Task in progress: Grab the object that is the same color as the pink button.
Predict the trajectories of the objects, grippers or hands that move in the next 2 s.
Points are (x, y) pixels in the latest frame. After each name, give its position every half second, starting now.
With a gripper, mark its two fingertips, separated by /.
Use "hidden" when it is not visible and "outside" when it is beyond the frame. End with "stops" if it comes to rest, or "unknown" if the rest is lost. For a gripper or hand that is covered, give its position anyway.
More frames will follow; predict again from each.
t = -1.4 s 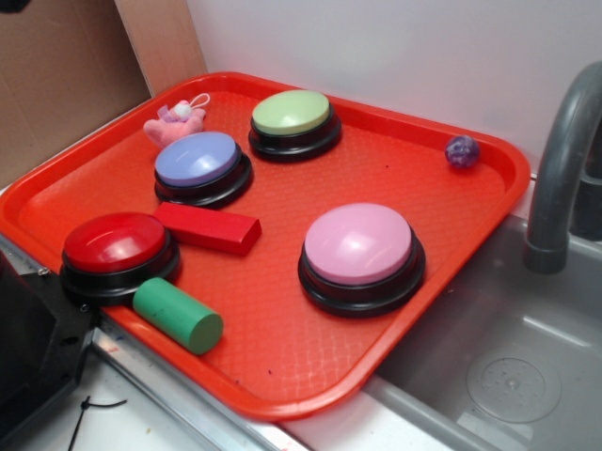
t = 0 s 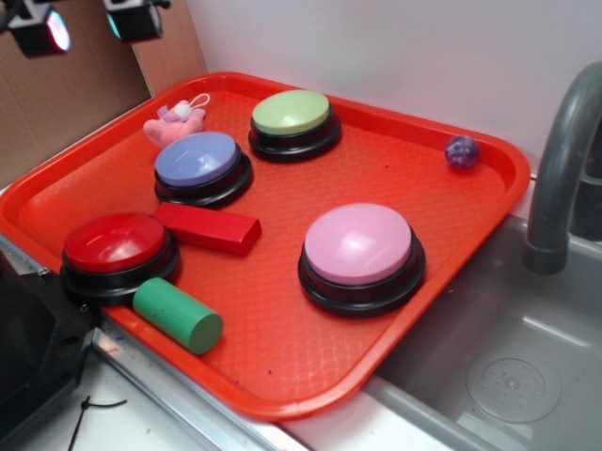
robot's right gripper: (64, 56)/(140, 44) (117, 96)/(181, 76) (150, 133)/(208, 114) (157, 139)/(200, 125) (155, 102)/(190, 100)

